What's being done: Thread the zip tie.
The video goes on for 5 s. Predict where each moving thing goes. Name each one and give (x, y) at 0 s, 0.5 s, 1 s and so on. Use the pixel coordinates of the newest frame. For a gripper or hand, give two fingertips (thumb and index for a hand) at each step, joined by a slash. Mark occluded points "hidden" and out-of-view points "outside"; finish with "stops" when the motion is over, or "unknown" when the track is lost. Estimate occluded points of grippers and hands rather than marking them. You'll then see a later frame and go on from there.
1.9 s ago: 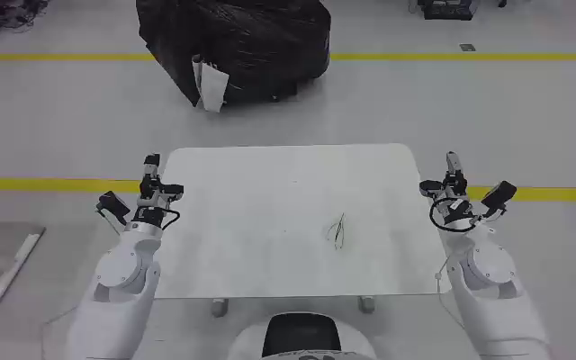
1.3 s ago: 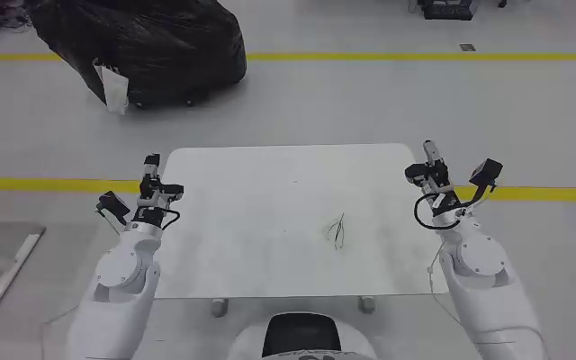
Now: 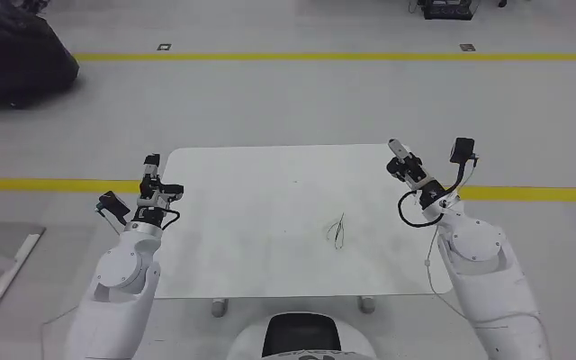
hand on the left: outside outside outside outside outside outside outside (82, 83)/(86, 90) (112, 101)/(111, 107) outside (491, 86)/(480, 92)
hand on the right: outside outside outside outside outside outside outside outside (297, 3)/(297, 10) (409, 18)/(403, 28) outside
robot's right gripper: (392, 141)/(393, 161) (364, 172)/(376, 176) (358, 184)/(374, 185) (348, 206)/(382, 203) (344, 212)/(379, 207) (329, 220)/(366, 223) (323, 225)/(362, 226) (320, 227)/(360, 228) (324, 222)/(365, 222) (320, 226)/(361, 225) (318, 226)/(359, 224)

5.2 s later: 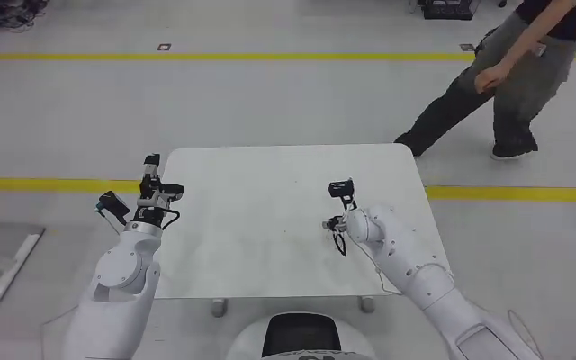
robot's right gripper: (321, 225)/(362, 220) (324, 229)/(367, 226) (315, 231)/(355, 232) (318, 229)/(357, 230) (329, 227)/(349, 229) (333, 229)/(344, 230) (333, 228)/(342, 229) (335, 229)/(339, 229) (336, 230)/(337, 230) (335, 229)/(336, 229) (342, 228)/(342, 228)

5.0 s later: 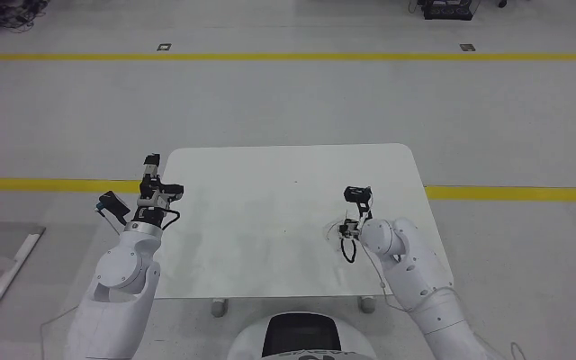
black zip tie: (343, 225) (346, 225) (349, 217) (345, 214) (340, 205) (334, 193) (332, 184) (328, 175) (330, 176) (343, 160) (343, 160)
robot's right gripper: (342, 228)/(342, 228) (343, 229)/(343, 229) (344, 219)/(344, 219) (342, 218)/(342, 218) (337, 204)/(337, 205) (332, 195)/(332, 195) (330, 181)/(330, 182) (327, 174)/(326, 174) (328, 176)/(328, 176) (338, 158)/(338, 159) (339, 158)/(339, 159)

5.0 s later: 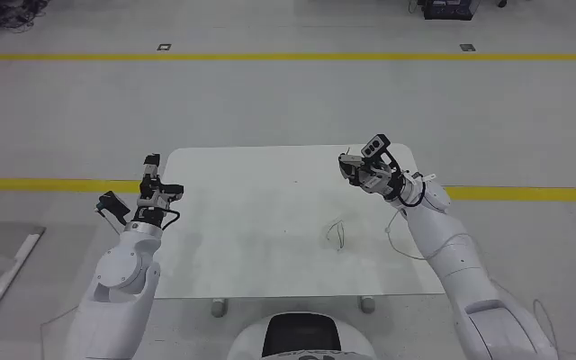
black zip tie: (343, 160) (343, 160) (340, 161) (337, 163) (328, 166) (315, 169) (308, 172) (304, 173) (301, 173) stops
robot's left gripper: (175, 187)/(153, 156) (175, 187)/(153, 156) (175, 187)/(153, 156) (175, 187)/(153, 156) (175, 187)/(153, 156) (216, 181)/(209, 152) (235, 182)/(231, 156) (259, 184)/(264, 164) (274, 189)/(286, 171) (272, 181)/(294, 175) (268, 176)/(299, 187)
robot's right gripper: (339, 158)/(339, 159) (339, 158)/(339, 159) (339, 158)/(339, 159) (332, 167)/(332, 167) (324, 168)/(324, 169) (305, 172)/(305, 172) (300, 174)/(300, 174) (298, 175)/(298, 176) (293, 174)/(293, 174) stops

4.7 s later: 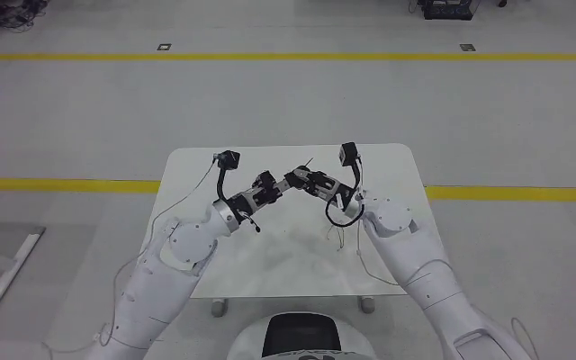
black zip tie: (301, 171) (301, 168) (302, 166) (300, 169) (298, 171) (299, 172) (299, 175) (298, 176) (298, 177) (298, 179) (293, 181)
robot's left gripper: (273, 180)/(297, 179) (266, 171)/(300, 189) (264, 165)/(300, 199) (264, 160)/(297, 203) (269, 153)/(294, 202) (274, 153)/(293, 204) (277, 152)/(291, 204) (290, 177)/(292, 191) (290, 179)/(292, 191) (292, 186)/(292, 186) (289, 184)/(289, 185)
robot's right gripper: (292, 172)/(292, 172) (293, 169)/(293, 170) (294, 168)/(294, 168) (295, 169)/(295, 169) (291, 173)/(291, 173) (292, 174)/(292, 175) (293, 176)/(293, 177) (291, 179)/(291, 179) (290, 180)/(291, 180) (291, 181)/(291, 181) (295, 165)/(302, 189)

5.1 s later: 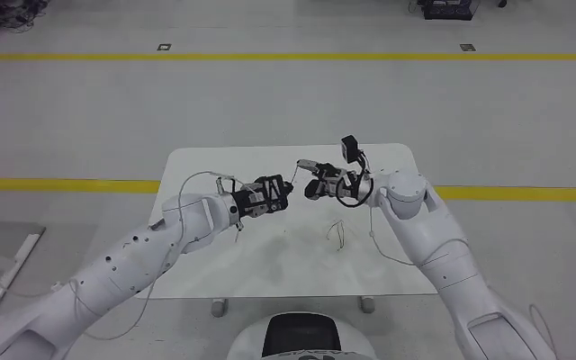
black zip tie: (292, 181) (293, 182) (298, 188) (303, 194) (308, 193) (311, 186) (313, 181) (314, 177) (316, 180) (320, 179) (322, 178)
robot's left gripper: (290, 186)/(290, 187) (291, 187)/(292, 188) (300, 193)/(300, 193) (300, 194)/(301, 194) (310, 190)/(311, 190) (310, 183)/(310, 183) (312, 178)/(312, 178) (314, 175)/(314, 175) (314, 179)/(314, 179) stops
robot's right gripper: (299, 161)/(307, 190) (302, 162)/(310, 193) (328, 187)/(325, 203) (342, 184)/(327, 203) (351, 180)/(327, 204) (349, 171)/(321, 200) (351, 165)/(317, 196) (341, 168)/(311, 192) (325, 173)/(312, 184) (321, 176)/(316, 180) (322, 176)/(319, 178)

